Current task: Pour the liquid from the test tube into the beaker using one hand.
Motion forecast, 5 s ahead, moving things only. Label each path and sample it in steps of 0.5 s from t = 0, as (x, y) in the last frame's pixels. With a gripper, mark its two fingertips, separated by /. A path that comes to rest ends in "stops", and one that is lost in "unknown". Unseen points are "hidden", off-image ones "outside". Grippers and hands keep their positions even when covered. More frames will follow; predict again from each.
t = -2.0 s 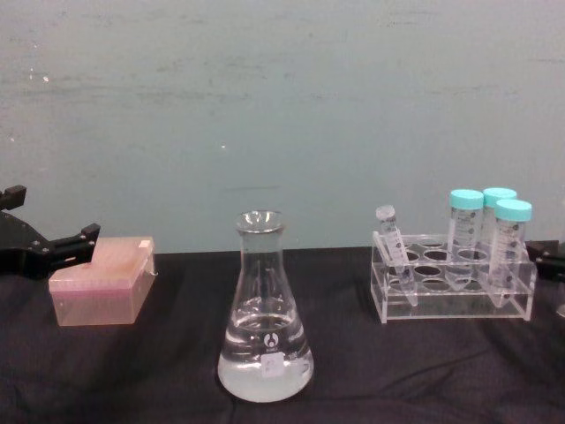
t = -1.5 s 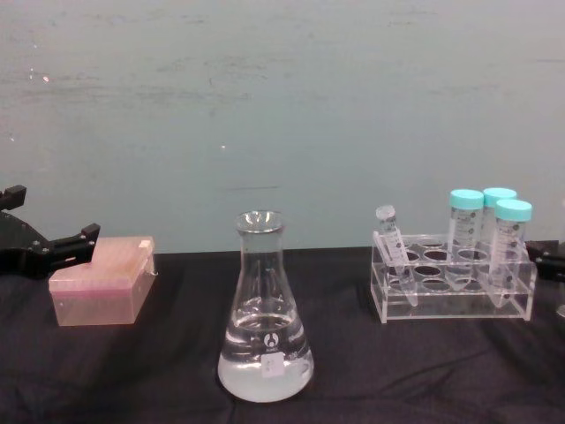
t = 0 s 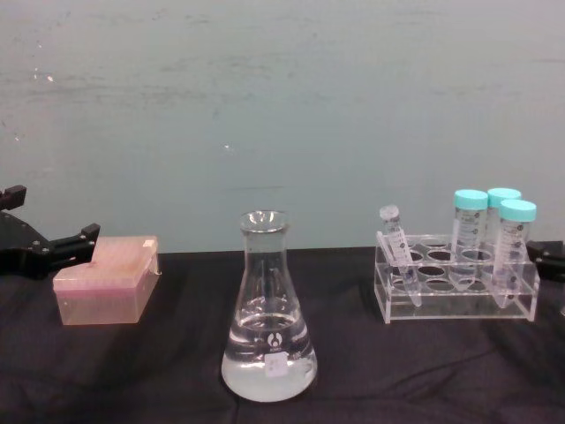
right gripper: (528, 250)/(563, 208) (481, 216)/(526, 175) (434, 182)/(486, 142) (395, 176)/(448, 136) (372, 195)/(423, 155) (365, 222)/(413, 183) (362, 238)/(410, 199) (361, 244)/(407, 206) (358, 243)/(404, 206) (358, 241)/(400, 206) (366, 234)/(395, 213)

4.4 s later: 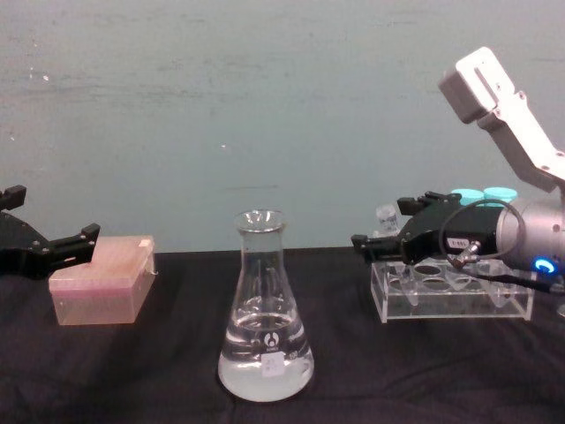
small clear test tube: (398, 255) (400, 256) (403, 256) (408, 255) (410, 251) (406, 237) (403, 204) (394, 169) (351, 174) (307, 179) (302, 177)
right gripper: (356, 242)/(401, 205) (365, 235)/(396, 212) (373, 228)/(391, 218) (381, 227)/(398, 218) (383, 223)/(401, 213) (380, 208)/(396, 199) (380, 175)/(396, 166) (370, 138)/(387, 129) (325, 156)/(338, 141) (279, 174)/(289, 153) (272, 177)/(281, 154)

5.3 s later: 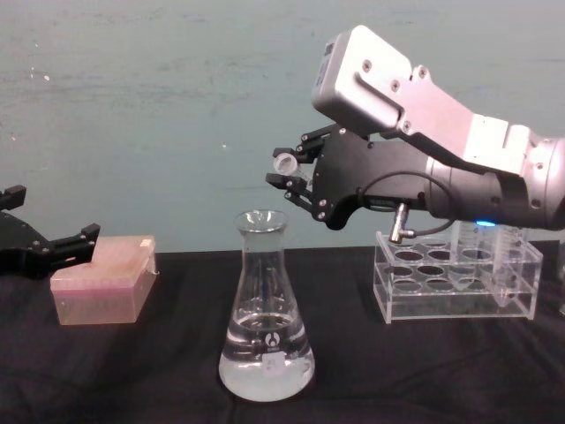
small clear test tube: (299, 176) (296, 168) (299, 163) (313, 162) (310, 158) (299, 155) (295, 154) (294, 153) (293, 152) stops
right gripper: (268, 178)/(276, 155) (262, 172)/(269, 147) (267, 170)/(273, 143) (280, 169)/(285, 142) (277, 167)/(281, 140) (266, 167)/(269, 140) (262, 168)/(264, 140) (260, 168)/(261, 139) (260, 167)/(260, 139) stops

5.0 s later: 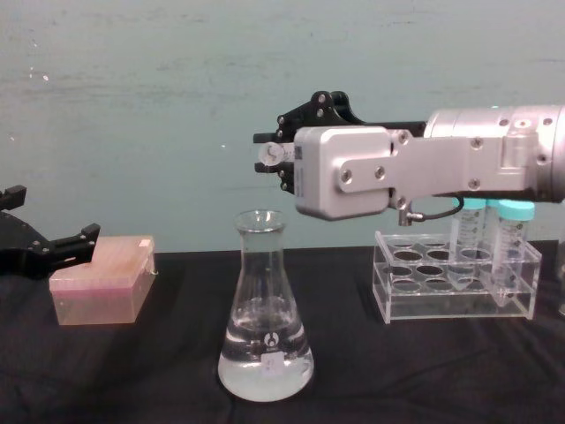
small clear test tube: (289, 152) (285, 151) (288, 151) (290, 150) (290, 151) (290, 150) (291, 148) (289, 148) (288, 148) (284, 146) (291, 127)
right gripper: (256, 167)/(255, 139) (254, 167)/(252, 139) (258, 168)/(255, 140) (259, 168)/(256, 141) (259, 169)/(255, 142) (260, 170)/(256, 142) (262, 167)/(257, 141) (261, 167)/(256, 140) (259, 168)/(254, 141) (255, 167)/(250, 141) (260, 139)/(260, 112)

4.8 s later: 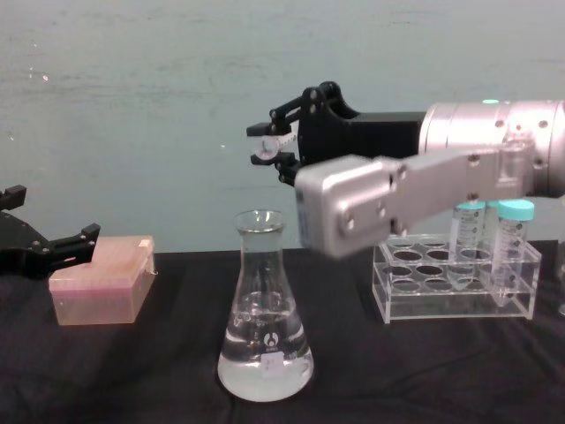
small clear test tube: (283, 140) (303, 108) (363, 137) (399, 173) (418, 189) (416, 197) (414, 205) (414, 217) (414, 229) (413, 234) (408, 244)
right gripper: (252, 159)/(248, 132) (271, 110)/(279, 83) (335, 107)/(352, 96) (378, 140)/(395, 133) (397, 155)/(415, 149) (396, 163)/(414, 157) (395, 171)/(413, 164) (395, 182)/(412, 176) (395, 194)/(412, 188) (394, 201)/(411, 194) (388, 203)/(413, 193)

